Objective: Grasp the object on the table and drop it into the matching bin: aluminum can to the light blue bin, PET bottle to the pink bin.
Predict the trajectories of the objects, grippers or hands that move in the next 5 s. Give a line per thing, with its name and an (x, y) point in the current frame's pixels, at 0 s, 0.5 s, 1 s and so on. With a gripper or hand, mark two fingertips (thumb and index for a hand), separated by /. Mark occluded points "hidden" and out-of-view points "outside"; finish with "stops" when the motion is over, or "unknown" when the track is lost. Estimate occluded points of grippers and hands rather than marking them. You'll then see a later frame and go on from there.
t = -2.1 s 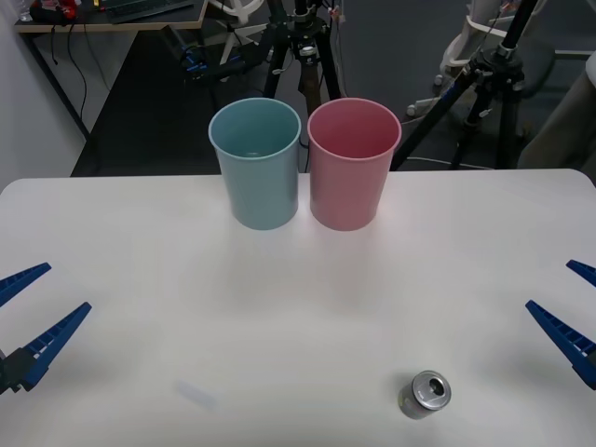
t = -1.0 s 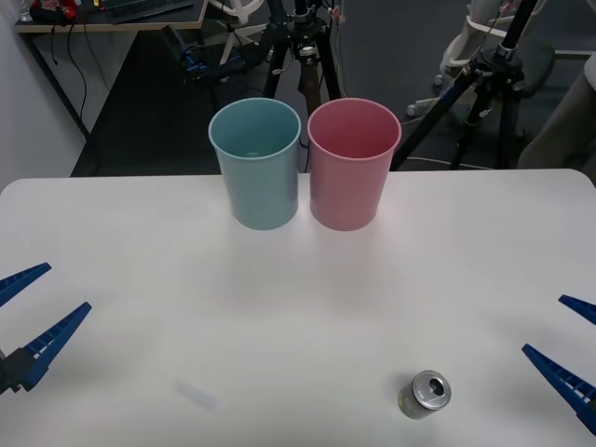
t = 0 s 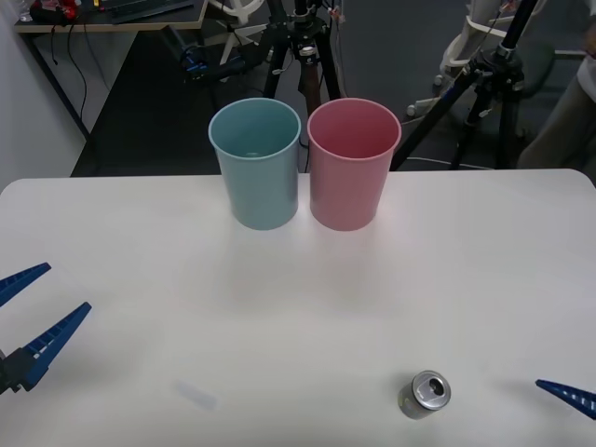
aluminum can: (425, 395) (425, 395) (425, 395) (425, 395) (425, 395) (424, 395) (422, 393) (420, 389) (415, 358) (410, 320) (406, 282)
human hand: (594, 51)/(594, 62) (594, 55)/(592, 67) (594, 58)/(587, 72) (590, 53)/(578, 69) (584, 49)/(571, 66) (577, 46)/(565, 62) (575, 44)/(562, 60) (576, 43)/(562, 59) outside outside outside
robot's right gripper: outside/(539, 389) outside/(517, 400) outside/(486, 389) (435, 436)/(462, 375) (412, 425)/(440, 366) (391, 411)/(419, 354) (390, 398)/(410, 360) (399, 381)/(401, 377) (402, 372)/(404, 368) (400, 327)/(402, 322) (386, 269)/(389, 265)

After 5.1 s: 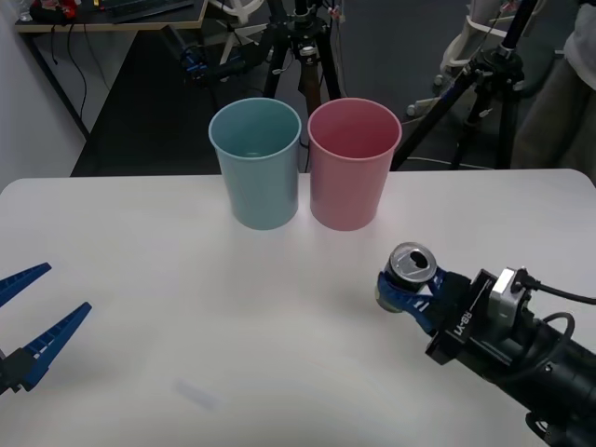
aluminum can: (405, 277) (371, 217) (347, 161) (316, 115) (292, 86) (278, 78) (266, 71) (253, 118) hidden hidden hidden
robot's right gripper: (382, 261)/(385, 258) (350, 199)/(354, 196) (328, 141)/(332, 139) (297, 94)/(301, 92) (276, 70)/(280, 68) (263, 59)/(267, 58) (259, 59)/(263, 57) (237, 64)/(277, 52) (225, 65)/(282, 48) (242, 79)/(299, 58) (295, 132)/(347, 101)

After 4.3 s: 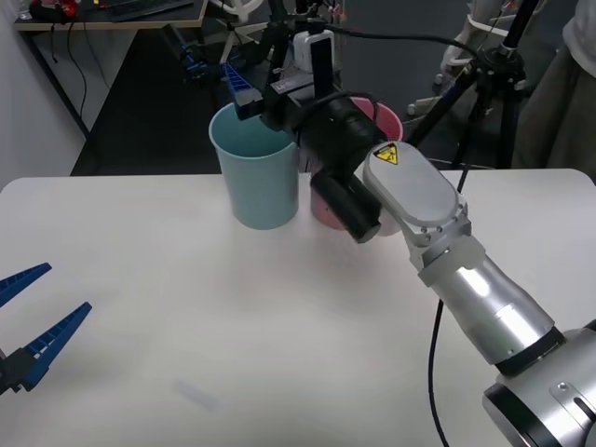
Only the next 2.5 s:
robot's right gripper: (230, 66)/(287, 48) (264, 104)/(320, 78) (338, 167)/(385, 130) (431, 229)/(469, 183) (507, 296)/(539, 247) (555, 334)/(584, 285)

